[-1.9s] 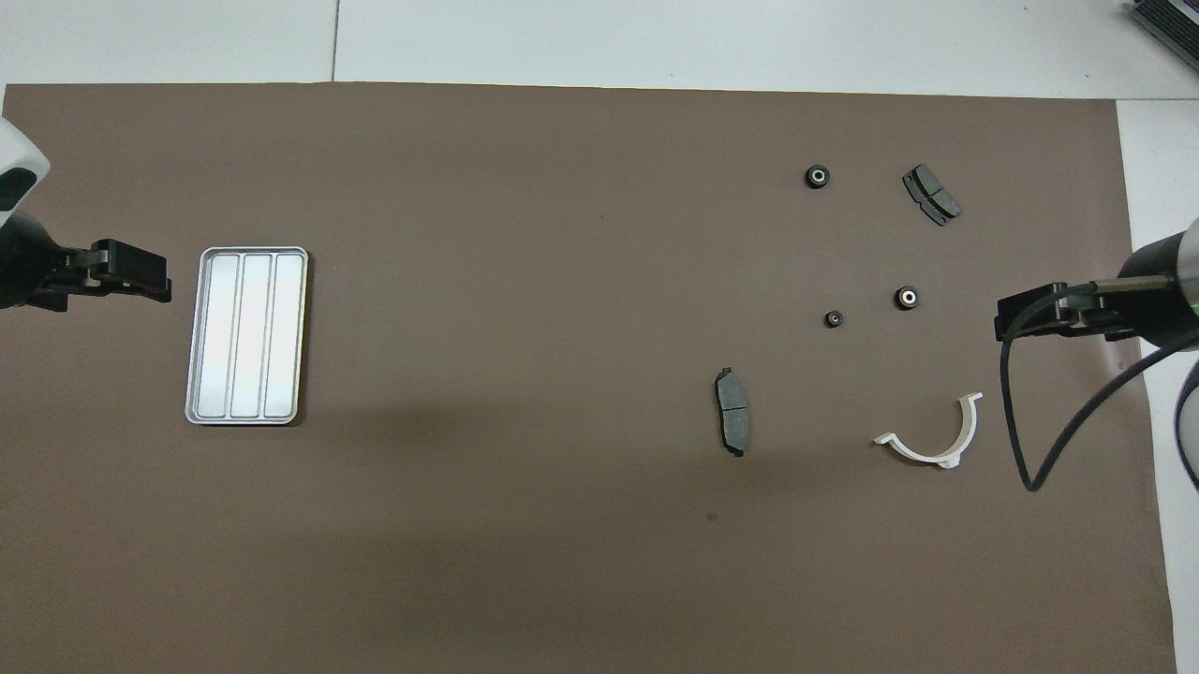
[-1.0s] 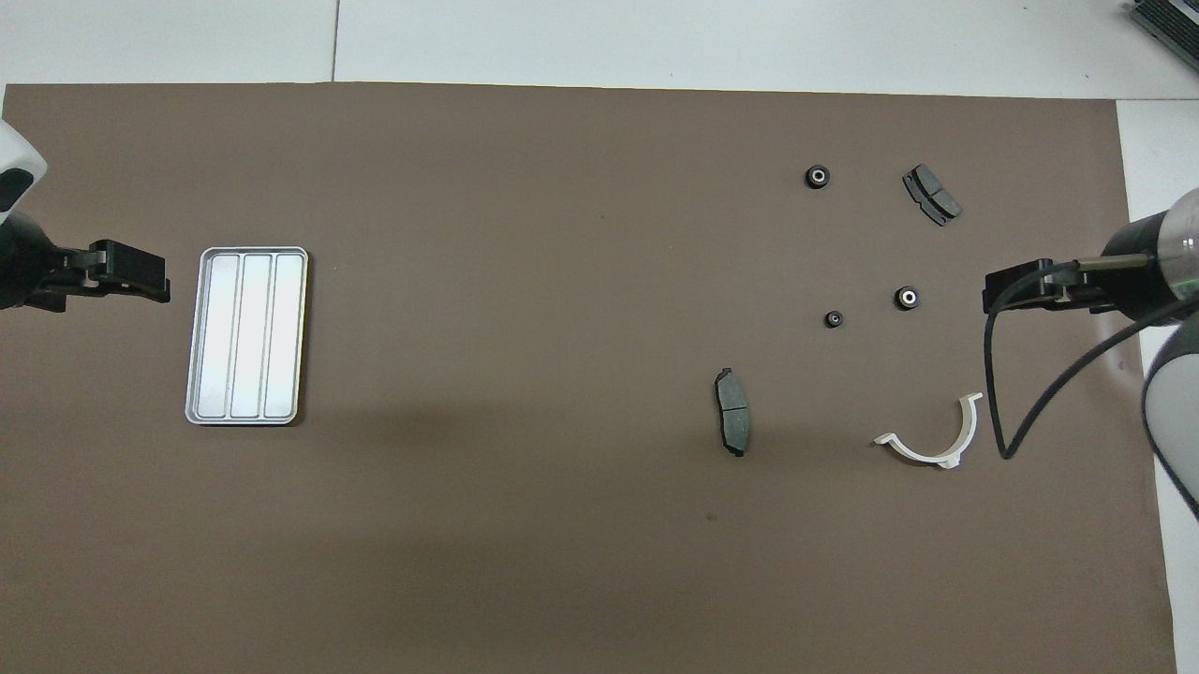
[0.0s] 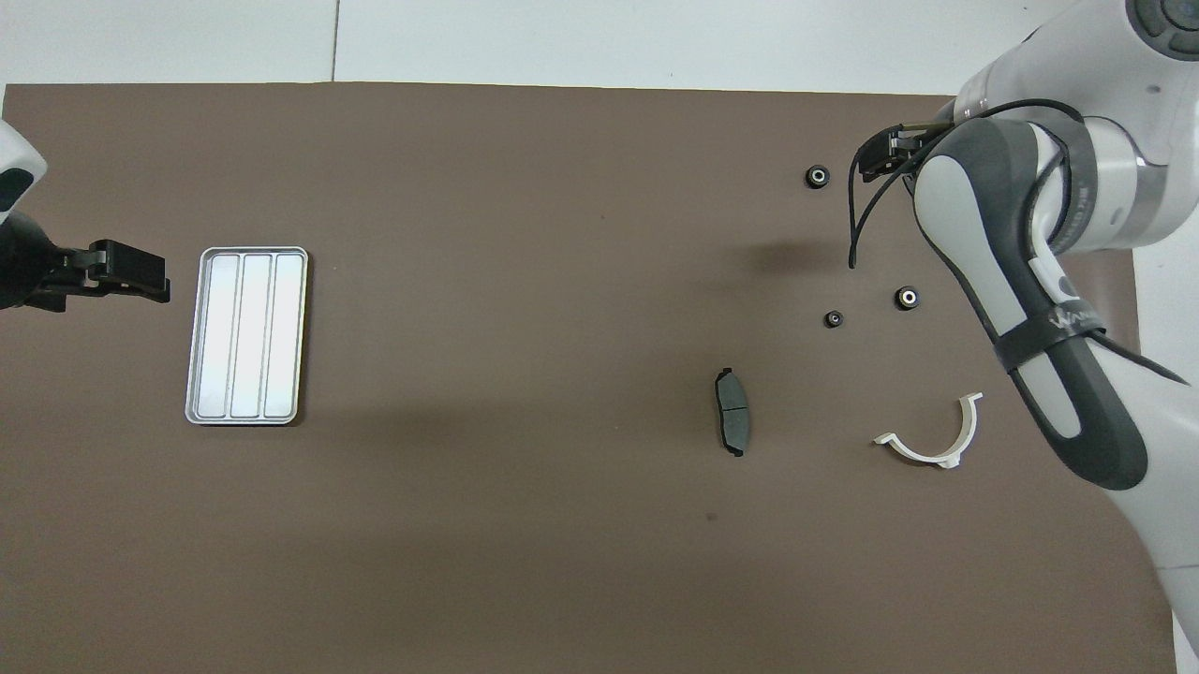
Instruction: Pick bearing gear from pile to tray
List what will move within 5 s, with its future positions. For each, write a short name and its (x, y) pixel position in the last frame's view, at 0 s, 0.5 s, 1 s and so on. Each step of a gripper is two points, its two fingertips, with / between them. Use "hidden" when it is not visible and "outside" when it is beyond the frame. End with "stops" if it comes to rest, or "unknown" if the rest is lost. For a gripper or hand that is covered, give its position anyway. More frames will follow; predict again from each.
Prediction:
robot's right gripper: (943, 170)/(869, 171) (886, 162)/(821, 164) (858, 168)/(796, 171) (853, 171)/(797, 174) (842, 167)/(797, 170) (837, 165)/(798, 167) (831, 170)/(809, 171) (835, 164)/(811, 164) (692, 233)/(666, 230) (550, 299)/(524, 295) (510, 348)/(486, 347)

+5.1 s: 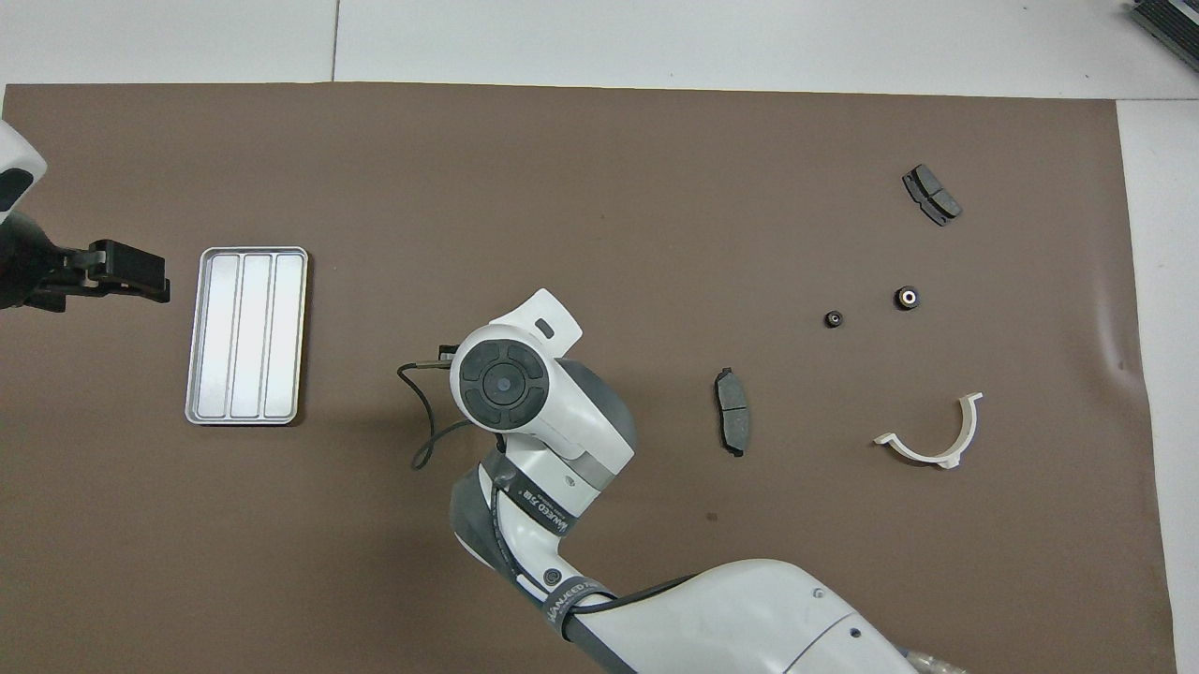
robot's left gripper: (156, 289)/(57, 299) (146, 288)/(46, 300) (249, 272)/(152, 288) (445, 293)/(358, 301) (514, 338)/(439, 340) (531, 367)/(464, 366) (529, 373)/(472, 372) (520, 385)/(473, 385) (504, 389)/(482, 389) (497, 372)/(475, 373) (354, 297)/(331, 300)
robot's right gripper: (511, 353)/(487, 352) (523, 362)/(463, 357) (635, 301)/(565, 287) (771, 281)/(700, 271) (868, 277)/(800, 275) (868, 302)/(804, 300) (858, 313)/(799, 311) (845, 317)/(814, 316) (840, 316)/(825, 315) (827, 304)/(811, 304) (736, 311)/(720, 310)

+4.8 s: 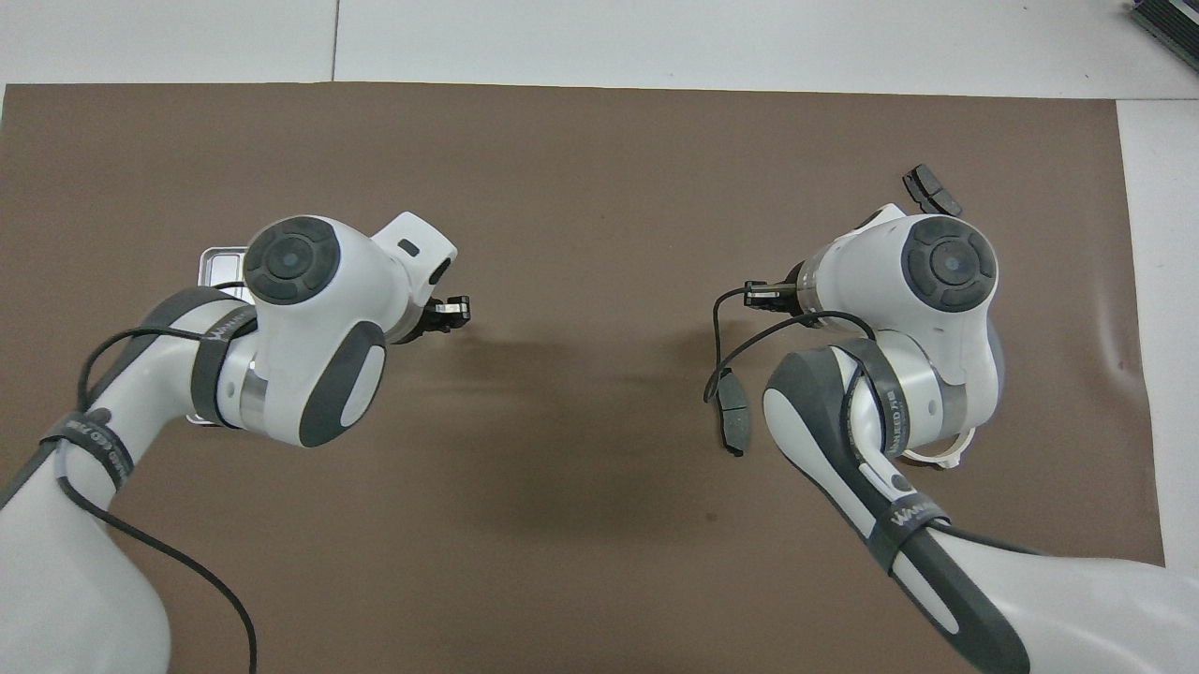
robot's left gripper: (442, 321)/(419, 324) (263, 296)/(240, 298) (238, 337)/(216, 337) (250, 327)/(193, 327) (315, 291)/(247, 290) (439, 288)/(372, 292) (519, 334)/(467, 334) (527, 369)/(491, 367) (524, 380)/(496, 378) (519, 384)/(504, 382) (493, 357)/(477, 357)
robot's right gripper: (784, 301)/(768, 300) (673, 325)/(657, 322) (538, 350)/(522, 346) (512, 370)/(496, 367) (537, 371)/(487, 363) (639, 303)/(570, 290) (790, 262)/(719, 255) (928, 240)/(859, 240) (934, 264)/(870, 263) (937, 289)/(875, 290) (921, 297)/(889, 298)

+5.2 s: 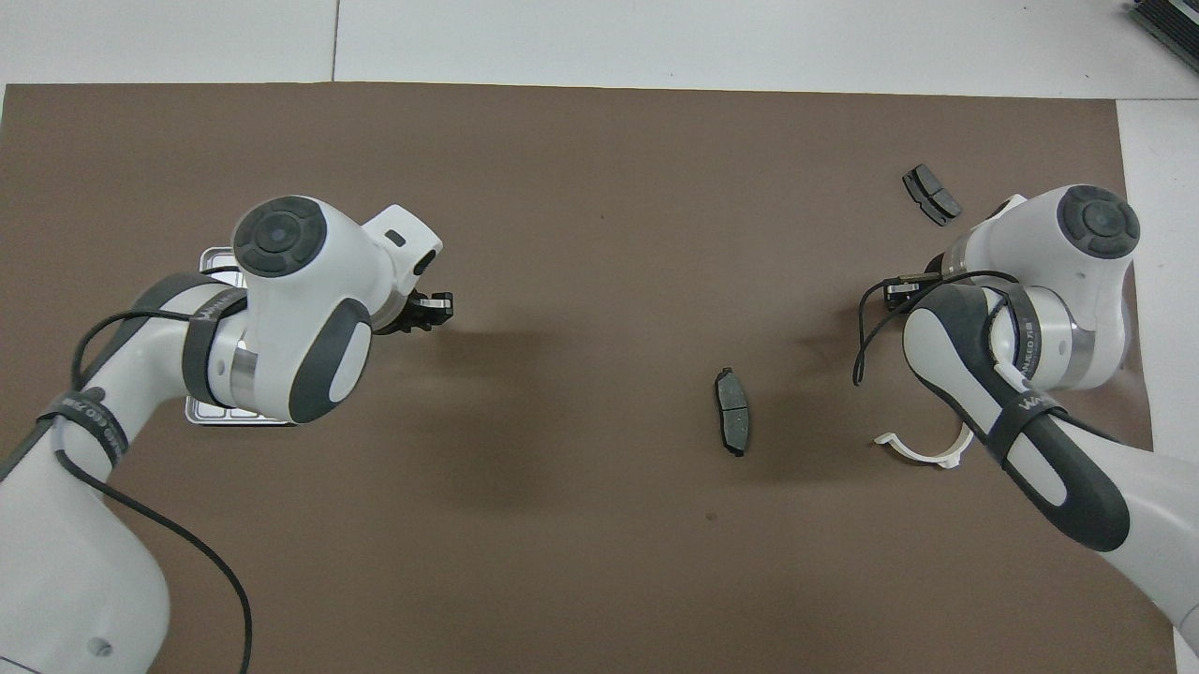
robot's left gripper: (429, 322)/(414, 324) (291, 300)/(275, 302) (279, 309)/(244, 310) (330, 290)/(269, 290) (412, 283)/(351, 285) (445, 277)/(390, 280) (508, 305)/(461, 305) (534, 352)/(498, 349) (536, 374)/(506, 372) (544, 388)/(514, 386) (539, 392)/(515, 391)
robot's right gripper: (918, 301)/(895, 302) (891, 280)/(866, 282) (746, 305)/(720, 302) (609, 346)/(584, 340) (536, 381)/(512, 377) (561, 374)/(496, 362) (673, 330)/(603, 313) (863, 291)/(784, 274) (1063, 263)/(966, 247) (1122, 283)/(1017, 274) (1118, 299)/(1013, 290)

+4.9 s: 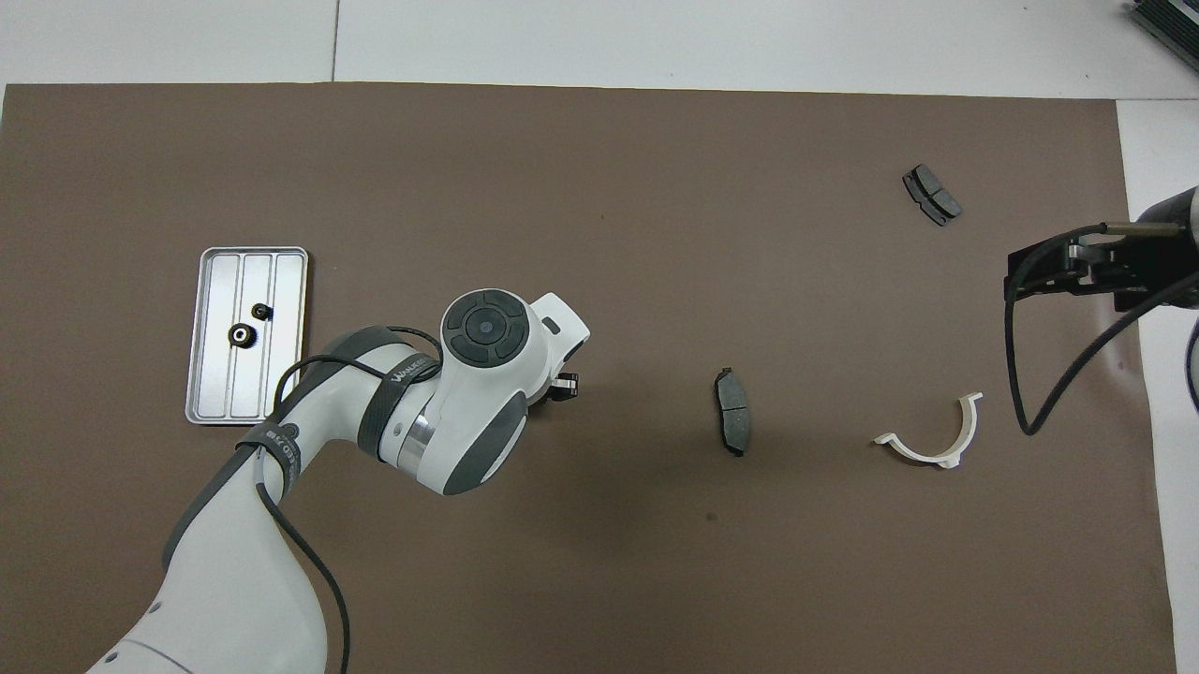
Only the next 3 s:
robot's left gripper: (539, 392)/(515, 391) (487, 346)/(462, 349) (328, 300)/(304, 303) (275, 330)/(250, 332) (278, 344)/(225, 347) (209, 269)/(123, 273) (158, 265)/(62, 269)

